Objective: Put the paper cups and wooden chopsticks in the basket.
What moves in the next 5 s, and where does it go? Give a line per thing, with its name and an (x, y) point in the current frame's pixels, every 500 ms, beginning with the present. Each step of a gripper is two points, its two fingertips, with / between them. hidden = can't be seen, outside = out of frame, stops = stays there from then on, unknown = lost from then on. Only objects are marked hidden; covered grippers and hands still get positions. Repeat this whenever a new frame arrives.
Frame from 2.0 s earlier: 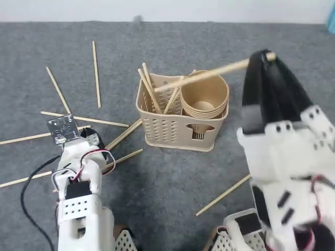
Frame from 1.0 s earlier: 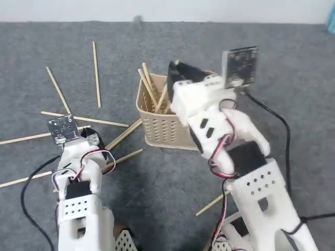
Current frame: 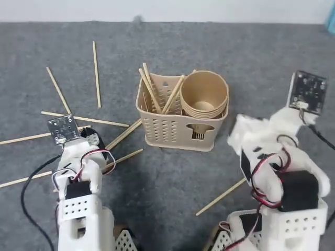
right gripper: (238, 124)/(254, 123) (248, 149)/(263, 153) (253, 154)/(267, 162) (256, 159)/(269, 169) (257, 162)/(268, 172) (259, 160)/(269, 170) (268, 153)/(275, 166) (268, 153)/(275, 165) (268, 152)/(274, 162) (268, 153)/(273, 158) (266, 154)/(269, 158)

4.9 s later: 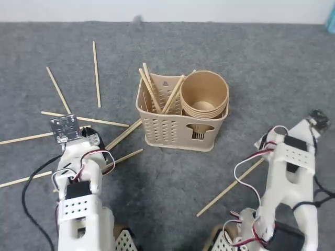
wooden chopstick: (233, 185) (233, 184) (234, 178) (244, 147) (254, 117) (229, 92) (196, 68) (170, 79) (175, 101) stops
right gripper: (266, 154)/(270, 158) (265, 154)/(268, 158) (267, 149)/(271, 153) (281, 123)/(288, 125) (295, 97)/(304, 98) (260, 64)/(269, 65) (212, 29)/(220, 29) (172, 35)/(180, 35) (194, 62)/(206, 60) (259, 123)/(271, 124) (273, 154)/(284, 155)

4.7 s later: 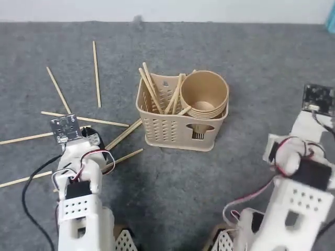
left gripper: (81, 130)/(85, 128) (79, 132)/(84, 131) (79, 134)/(85, 132) (88, 133)/(95, 132) (58, 142)/(72, 134) (24, 173)/(38, 161) (1, 186)/(2, 171) (0, 199)/(0, 181) (0, 197)/(0, 186) (0, 193)/(0, 190) outside
right gripper: (280, 144)/(292, 145) (269, 159)/(280, 160) (260, 170)/(270, 172) (251, 166)/(258, 167) stops

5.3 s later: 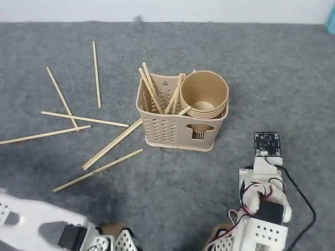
wooden chopstick: hidden hidden (49, 103) (89, 89) (130, 74) (141, 79) (144, 89) (147, 95) stops
wooden chopstick: (44, 135) (44, 135) (44, 135) (44, 135) (44, 135) (44, 135) (44, 135) (44, 135) (44, 135) (44, 135) (44, 146)
left gripper: outside outside (10, 54)/(12, 51) (63, 46)/(66, 44) (115, 39)/(120, 38) (84, 64)/(89, 60) (31, 99)/(36, 90) (0, 133)/(0, 121) (0, 147)/(1, 132) (0, 150)/(5, 136) (1, 150)/(4, 142)

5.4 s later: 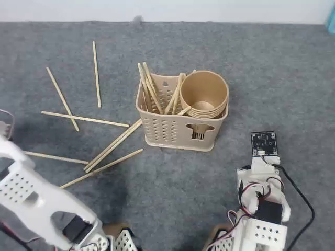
wooden chopstick: (43, 155) (36, 151) (40, 141) (48, 118) (81, 58) (133, 54) (158, 80) (169, 100) stops
left gripper: (1, 151)/(3, 147) (0, 146)/(0, 142) (0, 117)/(2, 113) (6, 76)/(12, 73) (45, 7)/(53, 6) (110, 1)/(116, 1) (107, 17)/(130, 14) (79, 33)/(111, 26) (39, 44)/(62, 29) (70, 61)/(87, 51) (86, 69)/(100, 63)

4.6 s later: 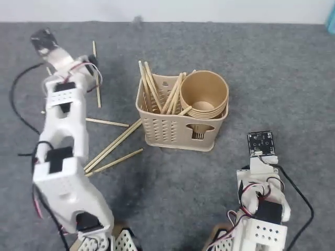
wooden chopstick: (96, 74) (96, 74) hidden hidden hidden (61, 75) (75, 71) (104, 58) (131, 52) (155, 71) (166, 96)
left gripper: (76, 64)/(93, 55) (88, 70)/(102, 65) (88, 70)/(97, 67) (85, 70)/(89, 69) (65, 62)/(70, 61) (53, 58)/(58, 56) (68, 57)/(74, 55) (98, 50)/(105, 49) (128, 51)/(135, 50) (147, 62)/(157, 63) (150, 67)/(167, 68)

